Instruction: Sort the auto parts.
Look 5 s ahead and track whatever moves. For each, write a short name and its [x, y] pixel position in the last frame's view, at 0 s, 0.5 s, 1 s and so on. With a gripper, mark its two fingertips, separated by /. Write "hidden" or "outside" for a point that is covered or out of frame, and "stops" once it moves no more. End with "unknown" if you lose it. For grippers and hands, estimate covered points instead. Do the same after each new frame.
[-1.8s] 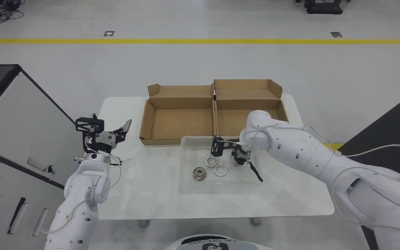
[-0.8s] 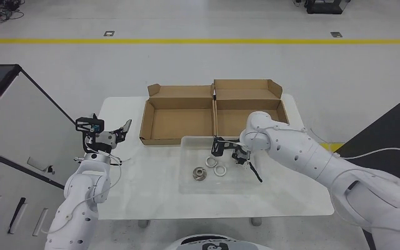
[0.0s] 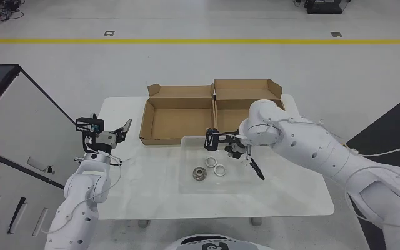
small silver bolt: [229, 155] [228, 157] [232, 143] [224, 132] [220, 128] [222, 129] [224, 129] [241, 133] [281, 139] [263, 135] [279, 137]
robot's right gripper: [231, 152]/[231, 151] [228, 154]/[228, 154] [234, 141]/[234, 141] [223, 130]/[223, 129] [220, 120]/[219, 120] [224, 127]/[224, 126] [224, 126]/[223, 126] [230, 124]/[229, 124] [269, 129]/[268, 129] [253, 127]/[252, 126] [251, 132]/[251, 132]

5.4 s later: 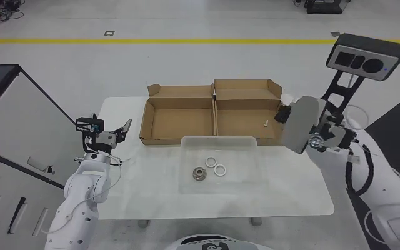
small silver bolt: [316, 142] [280, 141] [262, 139] [306, 135] [306, 135] [306, 135] [304, 126] [298, 105] [298, 78] [283, 66] [258, 75]
robot's right gripper: [304, 132]/[303, 132] [250, 129]/[250, 129] [257, 134]/[256, 134] [295, 129]/[294, 128] [295, 129]/[294, 128] [295, 129]/[294, 128] [295, 129]/[294, 128] [290, 104]/[289, 103] [299, 81]/[298, 81] [271, 57]/[271, 57] [261, 75]/[261, 75]

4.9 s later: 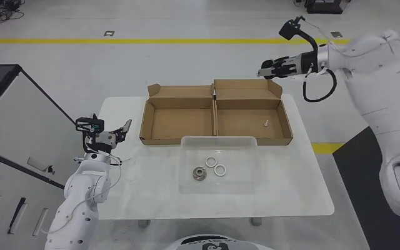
small silver bolt: [259, 74] [255, 79] [258, 94] [256, 105] [254, 114] [252, 121] [251, 125] stops
robot's right gripper: [260, 73]/[260, 72] [256, 77]/[256, 77] [259, 93]/[259, 92] [258, 103]/[258, 103] [255, 114]/[255, 114] [254, 119]/[254, 119] [253, 123]/[253, 123] [253, 125]/[253, 125] [249, 128]/[254, 123] [243, 120]/[260, 103] [242, 119]/[259, 101]

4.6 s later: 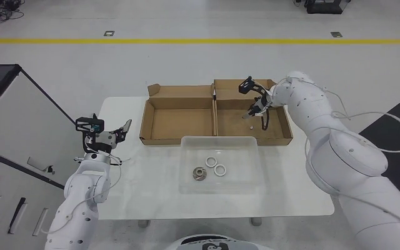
robot's left gripper: [92, 116]/[132, 122] [92, 116]/[132, 122] [92, 116]/[132, 122] [92, 116]/[132, 122] [92, 116]/[132, 122] [92, 116]/[132, 122] [105, 99]/[146, 116] [150, 91]/[179, 124] [168, 91]/[188, 128] [190, 102]/[199, 141] [199, 123]/[203, 162]
robot's right gripper: [242, 119]/[260, 102] [240, 116]/[257, 98] [232, 101]/[244, 82] [255, 123]/[255, 97] [291, 134]/[283, 106] [294, 134]/[285, 107] stops

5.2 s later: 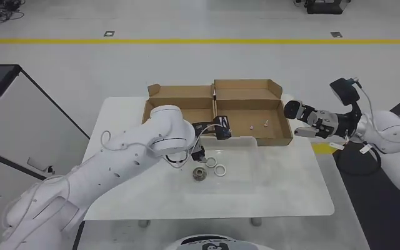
robot's left gripper: [197, 126]/[204, 164] [197, 125]/[204, 164] [211, 127]/[211, 166] [225, 135]/[222, 172] [225, 139]/[222, 171] [226, 143]/[221, 175] [228, 143]/[222, 177] [226, 146]/[222, 180] [224, 155]/[222, 171] [224, 157]/[222, 170] [225, 158]/[223, 169]

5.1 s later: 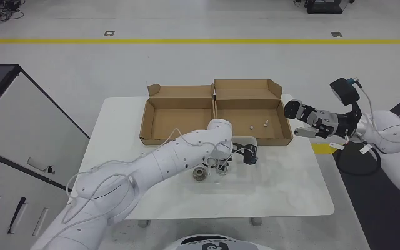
silver metal ring: [222, 169] [222, 169] [223, 169] [223, 164] [211, 153] [201, 152] [198, 153] [198, 153] [183, 148] [159, 140] [134, 132]
robot's left gripper: [224, 158]/[223, 168] [224, 162]/[223, 169] [223, 165]/[223, 166] [225, 160]/[225, 160] [213, 147]/[213, 147] [201, 143]/[201, 144] [200, 145]/[200, 146] [200, 145]/[200, 146] [201, 143]/[201, 144] [182, 135]/[182, 136] [140, 120]/[140, 121]

